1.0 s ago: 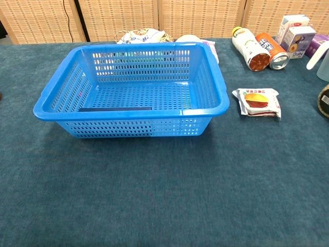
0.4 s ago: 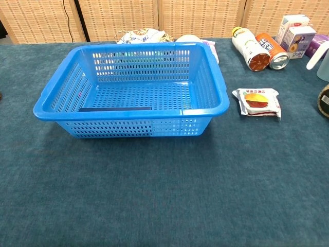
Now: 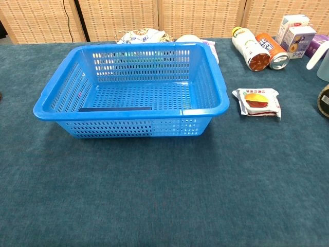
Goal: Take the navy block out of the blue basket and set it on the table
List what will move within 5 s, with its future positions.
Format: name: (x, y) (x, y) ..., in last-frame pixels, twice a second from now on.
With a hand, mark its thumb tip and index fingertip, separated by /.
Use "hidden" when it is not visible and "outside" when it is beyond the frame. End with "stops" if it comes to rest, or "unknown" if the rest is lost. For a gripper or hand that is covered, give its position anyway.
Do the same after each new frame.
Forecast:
navy block: (115, 121) (115, 121) (115, 121) (115, 121) (115, 121) (115, 121) (118, 117) (119, 113) stops
five-fingered robot hand: outside (49, 79)/(94, 5) (100, 91)/(141, 37) (122, 104)/(155, 57) (130, 112)/(162, 68) (130, 115)/(162, 71) (137, 110)/(164, 66) (139, 99)/(166, 54) (125, 106)/(155, 61) (118, 117)/(151, 73) (120, 121)/(149, 83)

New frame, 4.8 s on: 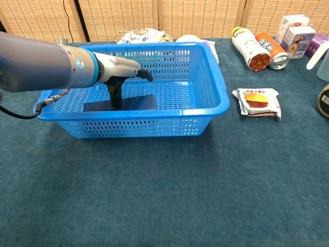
navy block: (120, 113) (120, 109) (122, 103) (126, 85) (108, 47) (55, 21) (15, 57) (25, 87) (37, 93) (42, 95) (42, 95)
five-fingered robot hand: (120, 122)/(152, 81) (121, 120)/(146, 87) (125, 114)/(144, 86) (132, 95)/(149, 64) (116, 56)/(132, 27) (64, 27)/(76, 6) (22, 63)/(30, 30) (35, 90)/(40, 63) (43, 95)/(49, 67) (29, 83)/(36, 47) (5, 68)/(10, 22)

